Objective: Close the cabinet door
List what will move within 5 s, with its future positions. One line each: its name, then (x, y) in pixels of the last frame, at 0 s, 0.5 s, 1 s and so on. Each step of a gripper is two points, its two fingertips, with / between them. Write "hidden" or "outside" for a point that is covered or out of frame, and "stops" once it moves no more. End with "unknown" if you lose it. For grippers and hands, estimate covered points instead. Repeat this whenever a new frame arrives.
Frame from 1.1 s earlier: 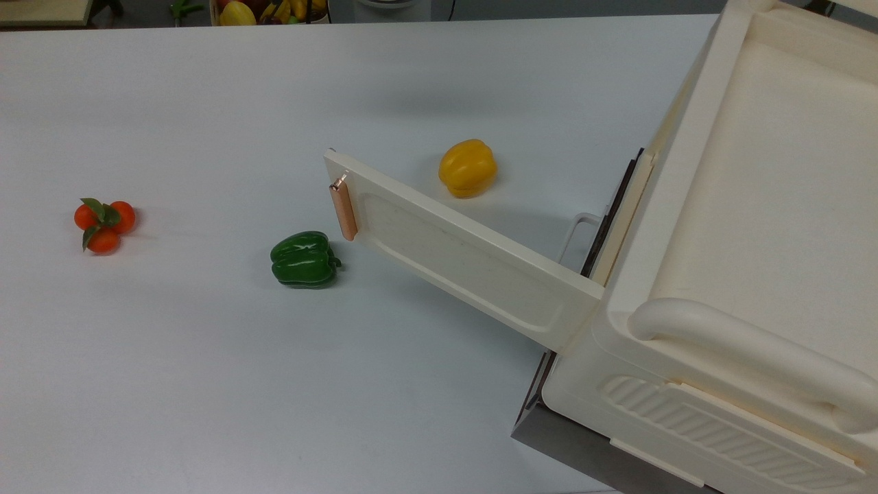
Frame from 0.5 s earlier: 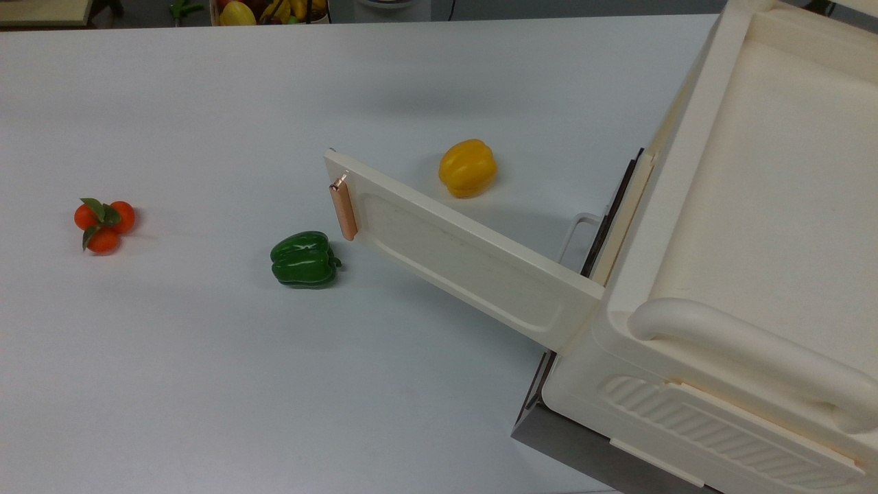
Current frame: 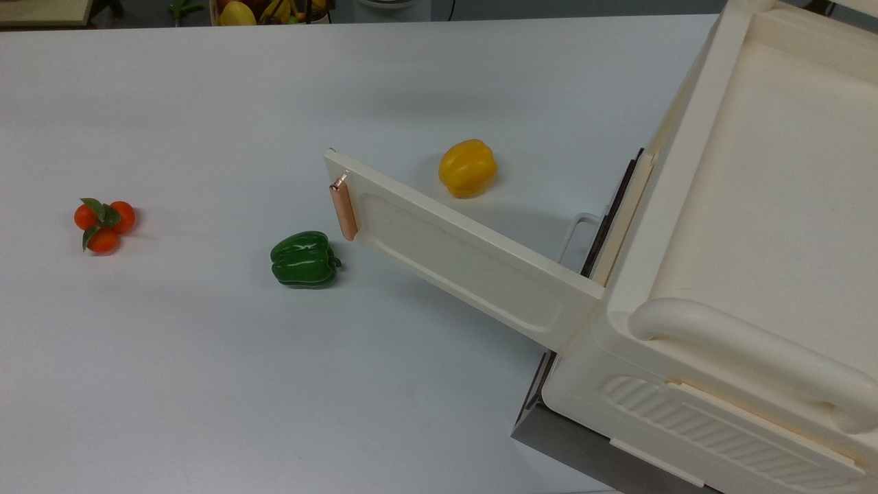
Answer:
cream cabinet door with copper handle: (462, 255) (462, 255) (462, 255) (462, 255) (462, 255) (464, 254) (492, 232) (530, 211) (576, 206) (622, 210) (630, 212)
gripper: (300, 18)/(330, 14) (326, 33)/(326, 33) (284, 94)/(285, 94) (235, 164)/(236, 164) (276, 224)/(276, 224) (285, 234)/(286, 234) (357, 226)/(358, 226) (455, 186)/(456, 185) (562, 161)/(563, 161) (637, 146)/(638, 146) (651, 150)/(652, 149)

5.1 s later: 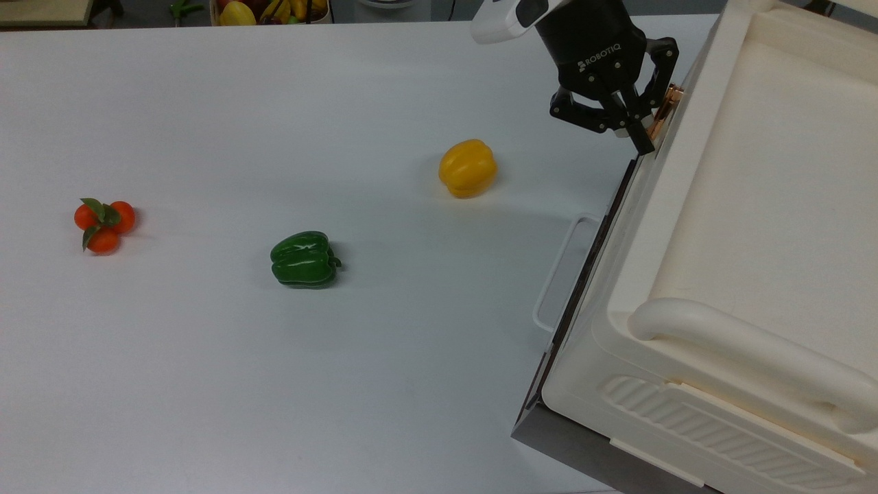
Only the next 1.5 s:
gripper: (650, 149)/(651, 149) (572, 142)/(577, 140) (419, 75)/(478, 65) outside

